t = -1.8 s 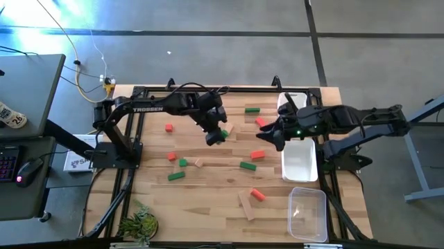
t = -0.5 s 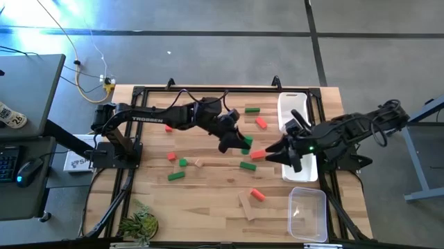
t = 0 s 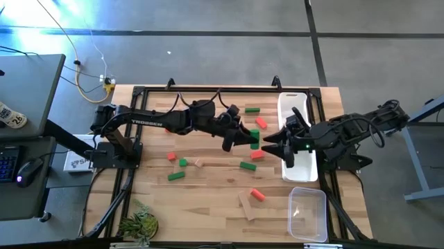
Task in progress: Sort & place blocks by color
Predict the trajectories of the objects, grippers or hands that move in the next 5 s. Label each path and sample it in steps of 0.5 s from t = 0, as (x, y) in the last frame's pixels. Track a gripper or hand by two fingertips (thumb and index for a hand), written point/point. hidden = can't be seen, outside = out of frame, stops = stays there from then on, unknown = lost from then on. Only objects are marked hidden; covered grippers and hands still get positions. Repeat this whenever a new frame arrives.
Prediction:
green cylinder block: (255, 139) (255, 138) (255, 137) (255, 136) (260, 141) (265, 146) hidden hidden hidden hidden (309, 208)
robot's left gripper: (258, 138)/(258, 141) (259, 137)/(259, 139) (259, 136)/(259, 139) (259, 134)/(259, 138) (258, 132)/(258, 137) (257, 127)/(257, 133) (252, 126)/(254, 132) (251, 126)/(253, 132) (251, 125)/(253, 130) (251, 128)/(254, 134) (241, 133)/(246, 139)
robot's right gripper: (262, 147)/(264, 140) (253, 145)/(256, 137) (248, 143)/(250, 138) (249, 142)/(251, 138) (251, 144)/(254, 141) (258, 151)/(261, 148) (278, 169)/(281, 166) (295, 193)/(299, 190) (306, 211)/(311, 208) (310, 214)/(315, 211) (313, 219)/(319, 215)

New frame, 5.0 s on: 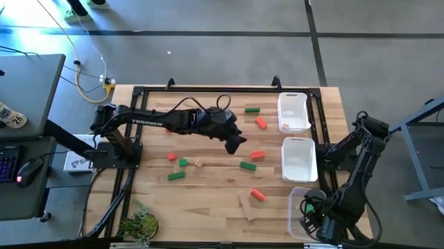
green cylinder block: (309, 208) (301, 225) (298, 232) stops
rectangular wooden block: hidden hidden hidden hidden hidden hidden hidden (232, 133) (229, 116) (226, 93) (222, 71)
robot's left gripper: (241, 133)/(246, 139) (230, 132)/(235, 140) (226, 121)/(231, 128) (224, 120)/(230, 127) (223, 124)/(230, 129) (224, 129)/(230, 134) (225, 130)/(228, 135) (228, 136)/(229, 140) (231, 125)/(233, 128) (229, 95)/(231, 98) (221, 73)/(224, 75)
robot's right gripper: (313, 219)/(319, 215) (301, 212)/(309, 208) (286, 191)/(294, 189) (277, 163)/(285, 161) (274, 152)/(282, 150) (273, 150)/(282, 147) (271, 149)/(280, 147) (270, 148)/(278, 146) (263, 130)/(271, 126) (256, 102)/(261, 97) (256, 79)/(261, 74)

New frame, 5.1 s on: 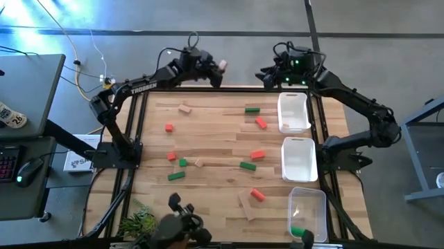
rectangular wooden block: (221, 66) (214, 55) (206, 43) (202, 37) (214, 54) (226, 70) (236, 83) (236, 83) (239, 86) (248, 91) hidden
hand on the left: (188, 236)/(179, 230) (180, 230)/(169, 225) (172, 225)/(159, 220) (165, 221)/(151, 216) outside outside outside outside outside outside outside
robot's left gripper: (220, 67)/(223, 70) (209, 47)/(212, 49) (198, 36)/(201, 38) (203, 39)/(206, 41) (223, 59)/(226, 63) (231, 73)/(234, 77) (235, 83)/(237, 87) (235, 85)/(237, 90) (234, 84)/(237, 90) (232, 82)/(236, 91) (226, 84)/(230, 92)
robot's right gripper: (255, 75)/(260, 70) (257, 59)/(262, 55) (269, 49)/(275, 43) (274, 45)/(280, 41) (262, 63)/(266, 61) (253, 74)/(256, 72) (238, 84)/(242, 82) (234, 86)/(237, 85) (235, 85)/(235, 85) (250, 90)/(250, 90) (282, 101)/(283, 100)

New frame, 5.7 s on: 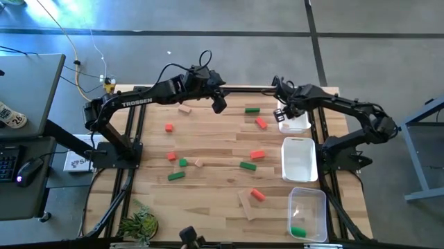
robot's left gripper: (225, 84)/(230, 92) (225, 84)/(230, 92) (223, 86)/(227, 94) (222, 85)/(226, 93) (216, 90)/(220, 98) (214, 93)/(218, 101) stops
robot's right gripper: (290, 114)/(291, 114) (290, 119)/(293, 118) (286, 117)/(292, 115) (283, 110)/(290, 110) (264, 106)/(270, 106) (255, 108)/(260, 107) (250, 113)/(255, 111) (251, 118)/(258, 115) (255, 124)/(262, 121) stops

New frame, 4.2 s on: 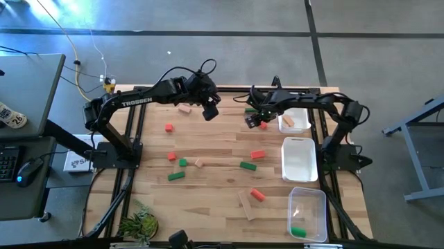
robot's left gripper: (213, 95)/(217, 103) (213, 95)/(217, 103) (213, 95)/(217, 103) (213, 95)/(217, 103) (212, 96)/(216, 104) (212, 96)/(216, 104) (209, 103)/(213, 110) (204, 124)/(209, 130) (198, 144)/(204, 149) (198, 150)/(204, 156) (197, 158)/(204, 163)
robot's right gripper: (256, 123)/(263, 120) (257, 125)/(265, 122) (259, 128)/(266, 125) (261, 127)/(264, 125) (260, 136)/(263, 134) (274, 145)/(277, 142) (293, 149)/(297, 147) (299, 161)/(303, 159) (297, 164)/(302, 160) stops

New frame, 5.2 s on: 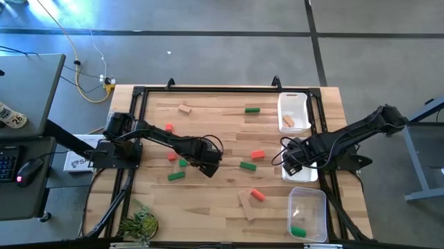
small wooden cube: hidden hidden hidden hidden hidden (245, 132) (248, 120) (247, 107) (249, 103) stops
robot's left gripper: (197, 161)/(203, 166) (198, 164)/(203, 168) (210, 167)/(213, 170) (226, 156)/(228, 159) (241, 141)/(242, 142) (248, 131)/(248, 131) (250, 119)/(250, 119) (248, 108)/(248, 107) (251, 105)/(251, 103) (252, 105)/(252, 103) (253, 108)/(253, 106)
robot's right gripper: (295, 166)/(301, 162) (295, 166)/(301, 162) (290, 169)/(296, 165) (275, 166)/(280, 164) (261, 149)/(264, 145) (260, 128)/(264, 122) (254, 116)/(259, 109) (255, 103)/(260, 97) (252, 105)/(256, 98) (251, 107)/(255, 99) (246, 108)/(250, 101)

